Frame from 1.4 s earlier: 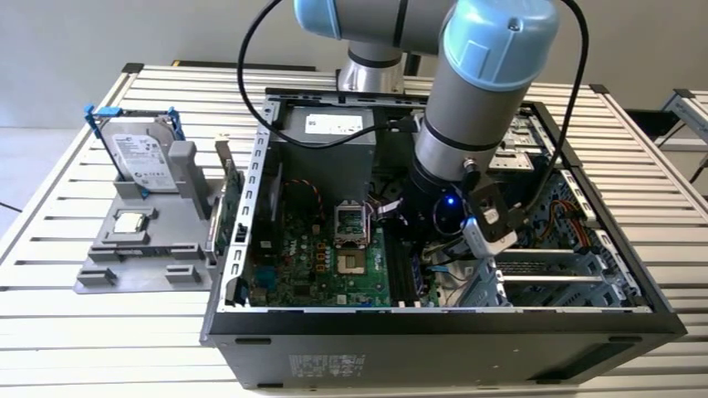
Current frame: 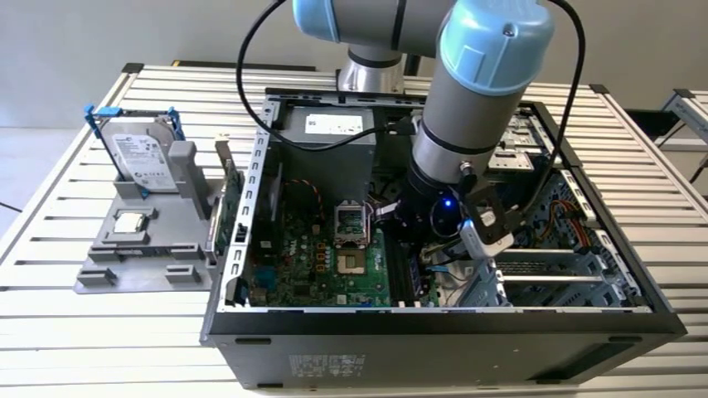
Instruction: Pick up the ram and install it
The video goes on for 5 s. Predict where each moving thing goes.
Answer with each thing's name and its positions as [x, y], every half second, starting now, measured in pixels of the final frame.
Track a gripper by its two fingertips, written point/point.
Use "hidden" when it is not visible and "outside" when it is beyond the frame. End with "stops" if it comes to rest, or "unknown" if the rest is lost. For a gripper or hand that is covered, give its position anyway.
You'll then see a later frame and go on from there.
gripper: [412, 253]/[412, 253] [412, 253]/[412, 253] [444, 248]/[384, 248] [444, 248]/[384, 248] [444, 248]/[384, 248] [444, 248]/[384, 248] [445, 246]/[384, 246] [446, 243]/[385, 242] [448, 239]/[386, 238] [450, 235]/[387, 235] [451, 233]/[387, 233]

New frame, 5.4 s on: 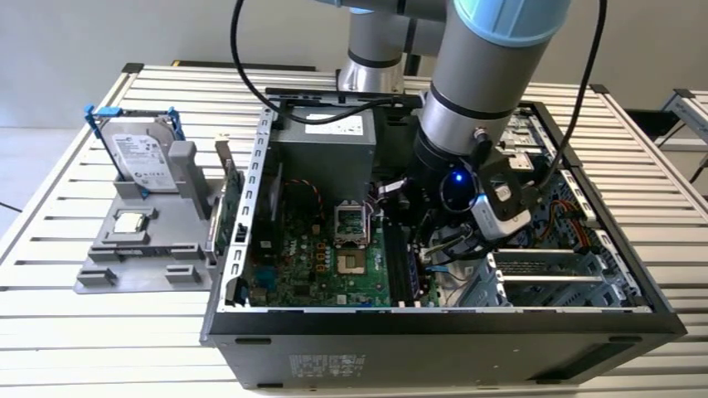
gripper: [451, 233]/[388, 232] [451, 233]/[388, 232] [418, 238]/[418, 238] stops

